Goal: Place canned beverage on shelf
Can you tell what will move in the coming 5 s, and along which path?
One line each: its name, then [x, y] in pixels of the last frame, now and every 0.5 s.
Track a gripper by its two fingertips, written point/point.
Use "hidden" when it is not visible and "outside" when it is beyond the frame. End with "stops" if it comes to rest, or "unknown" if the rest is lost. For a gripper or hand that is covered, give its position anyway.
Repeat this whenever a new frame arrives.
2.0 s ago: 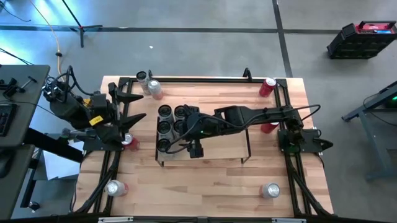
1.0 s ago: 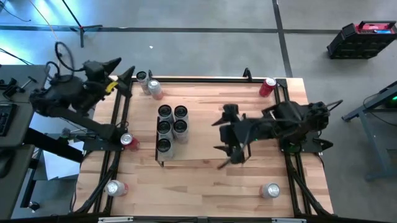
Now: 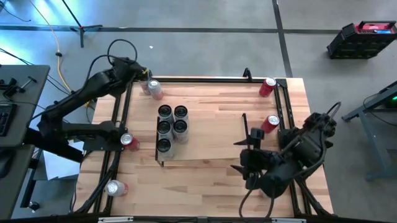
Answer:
robot's left gripper: [124, 68]/[137, 68] [129, 75]/[141, 73] [129, 78]/[141, 75] [127, 76]/[140, 74] [127, 77]/[138, 74] [136, 75]/[148, 72] stops
robot's right gripper: [231, 163]/[234, 144] [228, 166]/[231, 147] [226, 161]/[227, 143] [227, 163]/[228, 144] [227, 163]/[228, 144] [226, 161]/[227, 142] [226, 162]/[228, 143] [226, 148]/[228, 129] [227, 146]/[229, 127] [223, 142]/[227, 123] [219, 148]/[222, 129]

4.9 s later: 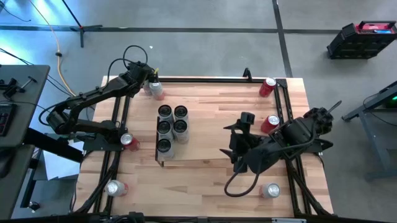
tall white can with black top: [146, 83] [146, 83] [146, 83] [146, 83] [146, 83] [145, 82] [141, 78] [137, 81] [133, 100] [128, 118] [127, 125]
robot's left gripper: [136, 73]/[148, 72] [137, 73]/[149, 73] [137, 74]/[149, 74] [136, 75]/[148, 75] [139, 75]/[151, 77] [139, 75]/[148, 77] [133, 70]/[142, 72] [122, 67]/[132, 70] [127, 88]/[132, 93] [125, 104]/[126, 112] [128, 106]/[126, 115]
robot's right gripper: [221, 148]/[224, 129] [218, 150]/[222, 131] [216, 154]/[222, 136] [212, 149]/[219, 132] [211, 150]/[218, 133] [209, 151]/[214, 133] [207, 152]/[210, 132] [207, 148]/[210, 128] [205, 144]/[209, 125] [202, 146]/[208, 128] [202, 146]/[208, 129]

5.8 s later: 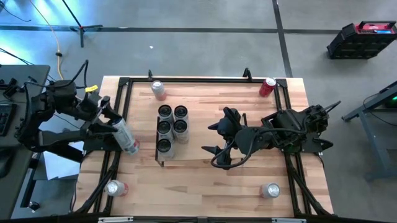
tall white can with black top: [125, 136] [122, 139] [120, 142] [123, 146] [126, 154] [131, 171] [140, 188] [151, 191] [157, 191] [155, 189] [160, 192]
robot's left gripper: [124, 120]/[119, 129] [126, 123]/[120, 132] [122, 131]/[115, 141] [127, 132]/[119, 142] [133, 143]/[123, 152] [137, 162]/[128, 172] [143, 184]/[135, 196] [157, 191]/[153, 205] [163, 184]/[162, 197] [158, 181]/[159, 194] [161, 185]/[162, 197]
robot's right gripper: [202, 146]/[208, 129] [202, 146]/[208, 129] [208, 167]/[209, 150] [254, 210]/[243, 198] [216, 176]/[215, 161] [210, 165]/[209, 148] [211, 167]/[210, 150] [206, 160]/[205, 142] [195, 163]/[194, 143] [197, 196]/[191, 175] [186, 209]/[182, 188]

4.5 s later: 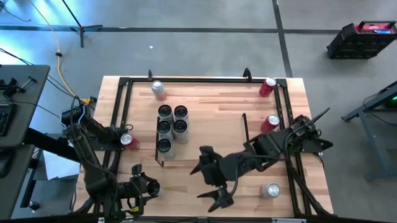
tall white can with black top: [155, 189] [160, 192] [161, 188] [162, 188] [162, 188] [162, 188] [162, 188] [162, 188] [162, 188] [165, 189] [168, 191]
robot's left gripper: [158, 181]/[159, 194] [161, 185]/[162, 197] [162, 180]/[164, 194] [162, 179]/[164, 194] [159, 178]/[160, 194] [150, 185]/[147, 201] [146, 180]/[144, 196] [147, 177]/[148, 191] [153, 175]/[156, 188] [161, 184]/[162, 198] [163, 191]/[162, 206]
robot's right gripper: [197, 196]/[191, 175] [186, 209]/[182, 188] [180, 215]/[178, 196] [182, 218]/[179, 200] [183, 220]/[180, 202] [184, 221]/[180, 202] [181, 215]/[180, 197] [177, 206]/[179, 189] stops

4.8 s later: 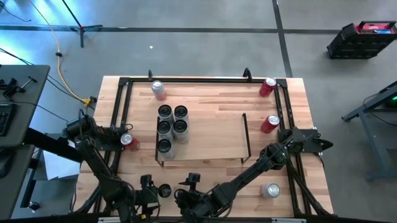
robot's left gripper: [161, 191]/[161, 205] [166, 196]/[164, 211] [164, 199]/[161, 214] [161, 196]/[159, 211] [156, 197]/[154, 211] [162, 184]/[159, 198] [161, 189]/[158, 203] [163, 184]/[162, 198] [162, 188]/[160, 202] [158, 187]/[157, 202] [154, 191]/[152, 206]
robot's right gripper: [176, 200]/[179, 184] [177, 202]/[179, 186] [178, 194]/[181, 179] [174, 198]/[177, 182] [175, 192]/[178, 176] [174, 193]/[177, 177] [176, 190]/[179, 175] [175, 193]/[179, 178] [175, 185]/[179, 171] [181, 195]/[188, 180] outside/[166, 214]

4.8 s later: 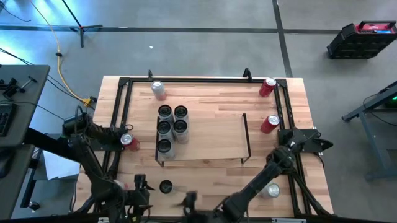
robot's right gripper: outside/[173, 206] [160, 220]/[160, 201] [169, 208]/[172, 191] [154, 203]/[157, 185] [170, 198]/[171, 182] [198, 193]/[201, 179] [182, 212]/[183, 194] [173, 218]/[174, 199] [172, 209]/[177, 192] [200, 206]/[208, 193] [178, 204]/[185, 190]

